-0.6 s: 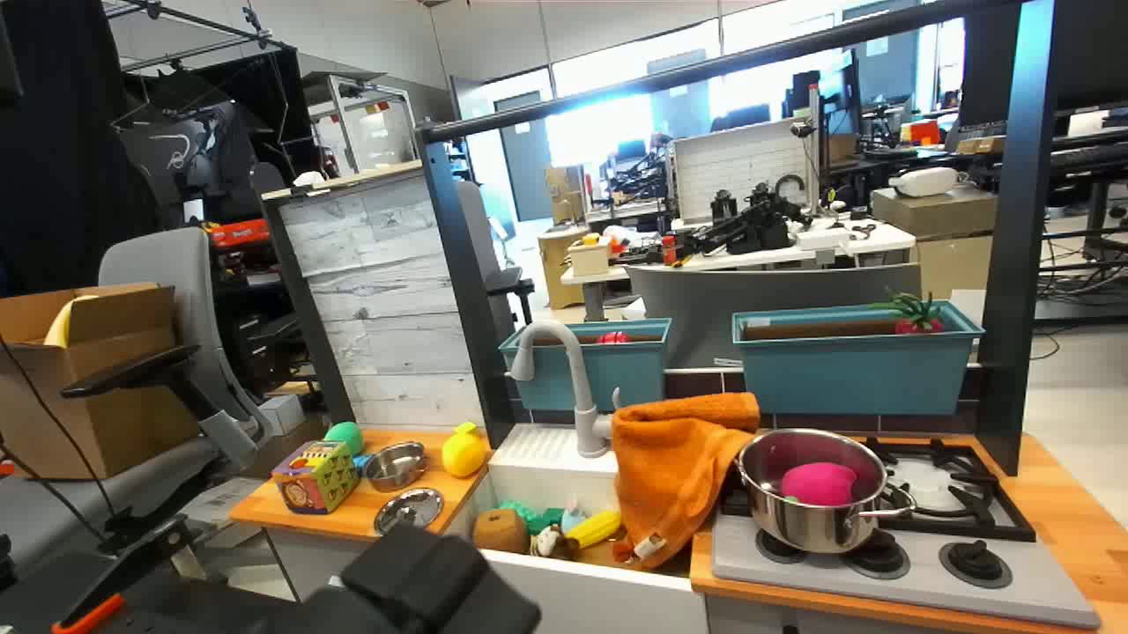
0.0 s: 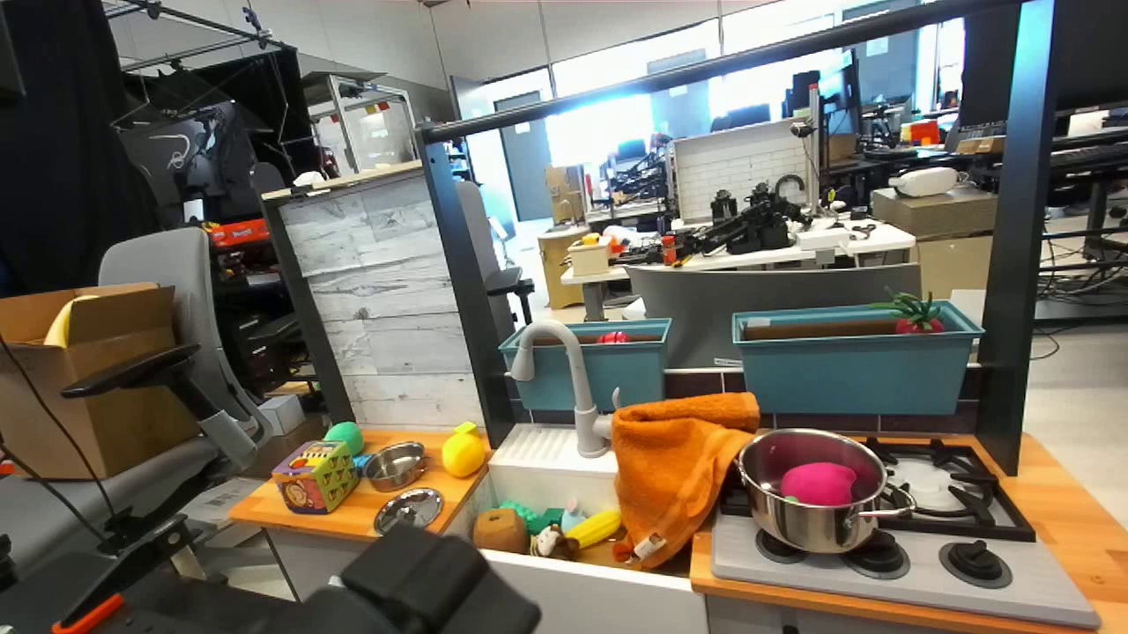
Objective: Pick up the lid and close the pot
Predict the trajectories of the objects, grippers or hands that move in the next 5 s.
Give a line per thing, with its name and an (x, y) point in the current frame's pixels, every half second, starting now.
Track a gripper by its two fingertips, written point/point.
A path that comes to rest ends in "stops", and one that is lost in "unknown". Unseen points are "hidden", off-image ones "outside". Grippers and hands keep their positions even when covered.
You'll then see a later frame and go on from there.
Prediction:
small round metal lid: (409, 511) (409, 511) (409, 511) (409, 511) (409, 511) (409, 511) (409, 511) (413, 510) (414, 507) (411, 497) (410, 482)
gripper: outside (242, 285)/(149, 308) (328, 342)/(251, 358) (381, 389)/(321, 401) (396, 451)/(342, 461) (426, 467)/(376, 477) (436, 491)/(386, 501) (427, 505)/(390, 511) (416, 504)/(405, 506) (417, 495)/(407, 497) (408, 485)/(397, 488)

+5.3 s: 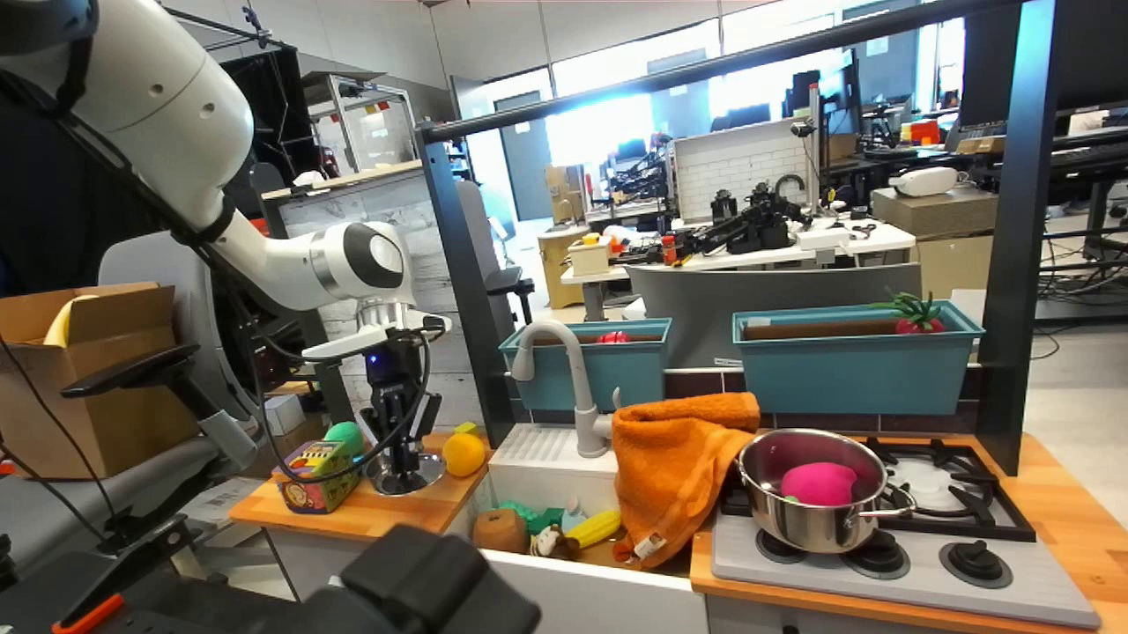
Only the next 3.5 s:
small round metal lid: (409, 474) (394, 457) (377, 449) (383, 453) (390, 458) stops
gripper: (414, 469)/(403, 472) (399, 451)/(389, 453) (382, 444)/(373, 446) (393, 440)/(384, 442) (395, 447)/(386, 449) (406, 453)/(379, 461) (415, 444)/(372, 456) (415, 444)/(372, 456)

